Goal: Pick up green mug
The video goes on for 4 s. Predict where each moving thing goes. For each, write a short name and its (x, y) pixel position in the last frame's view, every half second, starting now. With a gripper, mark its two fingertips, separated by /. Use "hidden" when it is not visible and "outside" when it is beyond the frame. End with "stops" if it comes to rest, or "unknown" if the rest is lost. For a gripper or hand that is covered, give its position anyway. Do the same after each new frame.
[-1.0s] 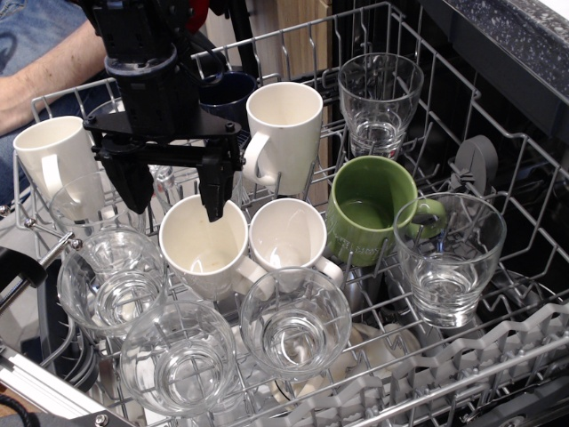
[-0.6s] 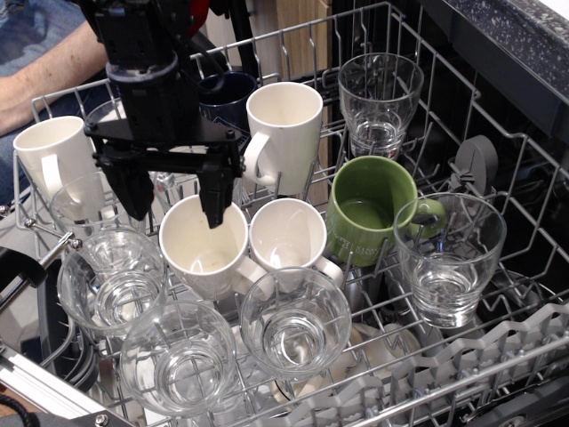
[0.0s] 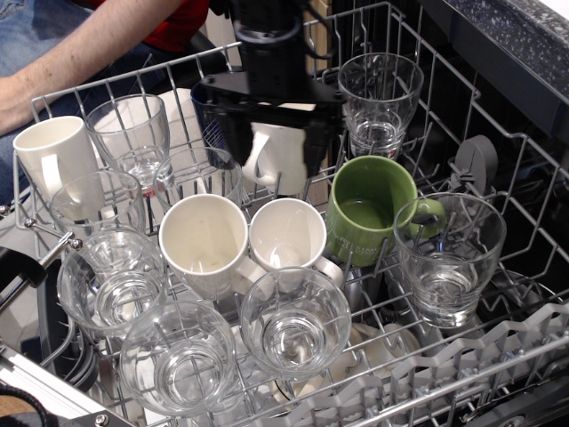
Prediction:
green mug: (375, 211) (375, 211) (375, 211) (375, 211) (374, 209) (372, 210) (400, 159) (405, 124) (389, 115)
black robot gripper: (242, 165)/(312, 176) (295, 171)/(361, 178) (318, 186)/(380, 191) (323, 193)/(375, 198) (323, 195)/(352, 197) (322, 202)/(346, 201) (349, 156)/(371, 149) (349, 118)/(372, 111) (325, 105)/(349, 98)

